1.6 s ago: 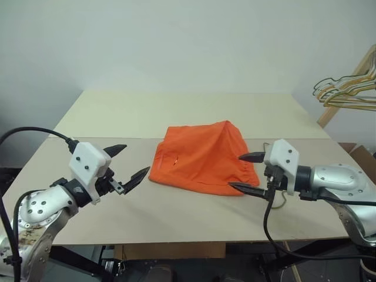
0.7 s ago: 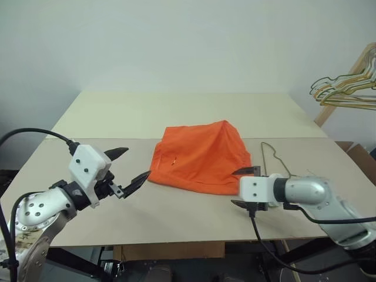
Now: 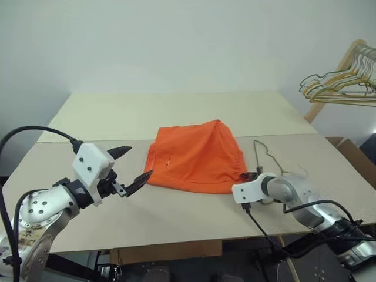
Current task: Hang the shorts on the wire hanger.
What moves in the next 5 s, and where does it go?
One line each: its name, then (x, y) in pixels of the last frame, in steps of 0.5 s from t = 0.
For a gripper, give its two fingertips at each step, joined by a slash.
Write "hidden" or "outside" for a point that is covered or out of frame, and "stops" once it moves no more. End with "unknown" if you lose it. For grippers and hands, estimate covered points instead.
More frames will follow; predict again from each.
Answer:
orange shorts: (196, 159) (195, 158) (193, 157) (186, 138) (178, 113) (166, 63) (171, 102) (168, 156) (168, 170) (167, 177) (168, 183)
green wire hanger: (270, 171) (270, 171) (270, 170) (267, 169) (265, 168) (258, 167) (248, 163) (249, 162) (250, 162) (248, 162) (252, 163)
left gripper: (132, 147)/(153, 170) (146, 155)/(155, 178) (159, 164)/(158, 183) (152, 136)/(150, 146) (140, 98)/(139, 104) (122, 25)/(121, 31) (130, 87)/(130, 91) (135, 176)/(135, 178) (142, 220)/(142, 223) (142, 209)/(139, 240) (140, 161)/(149, 197)
right gripper: (239, 176)/(239, 189) (235, 178)/(235, 185) (232, 179)/(232, 182) (227, 141)/(227, 145) (221, 95)/(221, 99) (225, 35)/(224, 39) (224, 107)/(224, 111) (213, 167)/(213, 170) (226, 182)/(226, 186) (230, 193)/(236, 210) (259, 181)/(256, 183)

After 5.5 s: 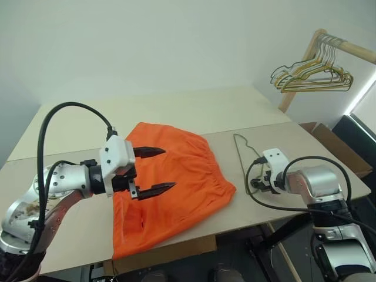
green wire hanger: (250, 162) (262, 160) (241, 106) (210, 141) (202, 141) (199, 137) (199, 142) (203, 149) (220, 157) (260, 170) (265, 177)
left gripper: (166, 152)/(176, 183) (165, 153)/(176, 185) (164, 120)/(178, 149) (172, 133)/(179, 157) (177, 153)/(180, 170) (175, 157)/(176, 162) (171, 160)/(172, 164) (170, 164)/(171, 168) (166, 157)/(167, 168) (156, 136)/(159, 164) (167, 148)/(168, 179)
right gripper: (251, 181)/(251, 184) (254, 176)/(254, 179) (263, 132)/(261, 136) (244, 140)/(245, 144) (239, 141)/(240, 148) (238, 141)/(240, 154) (234, 143)/(234, 167) (228, 154)/(227, 170) (239, 174)/(238, 177) (269, 202)/(269, 205) (268, 206)/(268, 209)

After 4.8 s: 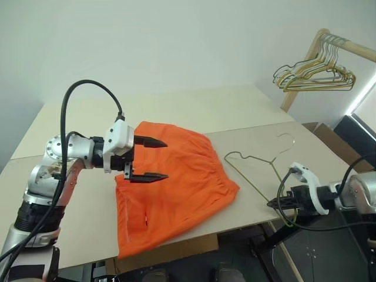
orange shorts: (170, 186) (171, 187) (169, 188) (167, 188) (163, 187) (159, 185) (155, 184) (151, 183) (154, 180) (153, 178) (151, 180)
green wire hanger: (265, 174) (264, 181) (267, 184) (266, 187) (257, 191) (248, 194) (241, 189) (233, 182) (224, 173) (220, 168) (219, 172)
left gripper: (168, 146)/(169, 176) (166, 151)/(167, 182) (166, 155)/(167, 186) (164, 155)/(166, 187) (163, 155)/(165, 186) (161, 154)/(163, 186) stops
right gripper: (267, 203)/(267, 206) (270, 210)/(270, 213) (276, 219)/(277, 221) (276, 223)/(276, 225) (267, 225)/(267, 227) (258, 226)/(258, 229) (251, 220)/(252, 223) (243, 211)/(243, 214) (231, 200)/(231, 203) (225, 194)/(225, 197) (225, 198)/(225, 201)

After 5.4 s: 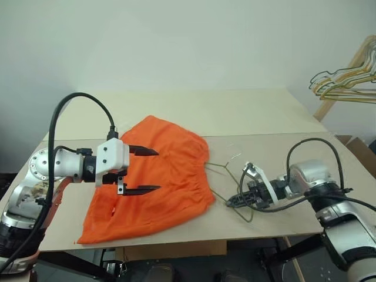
orange shorts: (149, 181) (151, 180) (149, 180) (146, 180) (147, 175) (171, 143) (167, 144) (158, 156) (157, 160) stops
green wire hanger: (219, 177) (221, 174) (217, 170) (210, 164) (207, 154) (218, 120) (210, 120) (201, 134) (199, 138) (194, 142) (190, 146)
left gripper: (159, 154)/(161, 187) (166, 163)/(168, 195) (170, 166)/(171, 198) (168, 165)/(169, 197) (166, 165)/(167, 197) (164, 153)/(165, 185) (165, 113)/(164, 150) (163, 104)/(154, 138) (160, 114)/(148, 144) (157, 119)/(146, 150) (150, 117)/(142, 147)
right gripper: (226, 203)/(226, 205) (226, 200)/(227, 203) (221, 195)/(222, 198) (213, 189)/(214, 191) (209, 179)/(209, 182) (221, 146)/(222, 149) (225, 141)/(225, 144) (222, 152)/(221, 155) (221, 155)/(221, 158) (218, 162)/(217, 165) (213, 171)/(213, 174)

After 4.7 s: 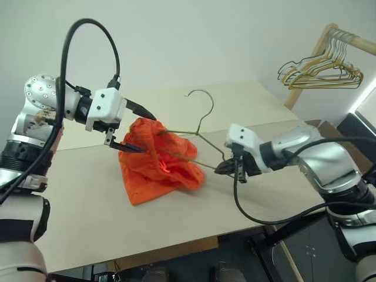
orange shorts: (157, 162) (157, 162) (155, 160) (156, 163) (157, 165) (156, 164) (159, 164) (159, 160) (157, 158) (166, 166) (174, 175)
green wire hanger: (191, 146) (189, 147) (190, 143) (190, 146) (188, 149) (192, 153) (194, 146) (201, 129) (201, 126) (192, 135) (184, 144)
left gripper: (157, 120)/(146, 151) (144, 114)/(137, 144) (153, 127)/(147, 156) (151, 140)/(149, 150) (150, 145)/(150, 149) (156, 145)/(156, 148) (159, 143)/(159, 146) (165, 133)/(165, 136) (165, 130)/(165, 133) (158, 139)/(158, 142) (148, 147)/(148, 150)
right gripper: (215, 169)/(214, 172) (211, 172)/(211, 175) (211, 169)/(210, 172) (214, 168)/(214, 171) (215, 164)/(214, 167) (231, 156)/(226, 172) (280, 127)/(263, 149) (224, 183)/(211, 199) (196, 170)/(191, 176) (210, 165)/(210, 168) (224, 170)/(224, 173)

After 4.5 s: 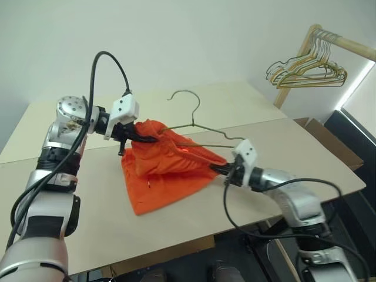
orange shorts: (166, 166) (174, 175) (182, 184) (182, 185) (180, 184) (175, 184) (175, 183) (175, 184) (174, 186) stops
green wire hanger: (192, 135) (184, 144) (175, 153) (169, 155) (166, 154) (163, 155) (166, 154) (165, 154) (162, 158) (159, 160) (156, 162)
left gripper: (158, 139)/(158, 142) (148, 147)/(148, 150) (138, 156)/(138, 159) (136, 158)/(136, 161) (134, 156)/(134, 159) (130, 156)/(130, 158) (132, 154)/(132, 157) (131, 155)/(131, 158) (128, 161)/(128, 164) (126, 162)/(126, 165) (124, 163)/(124, 166)
right gripper: (210, 165)/(210, 168) (224, 170)/(224, 173) (239, 176)/(239, 179) (238, 175)/(238, 178) (237, 175)/(237, 179) (239, 172)/(235, 183) (235, 171)/(229, 186) (231, 178)/(228, 185) (237, 180)/(237, 183) (238, 182)/(238, 185) (239, 184)/(239, 186)

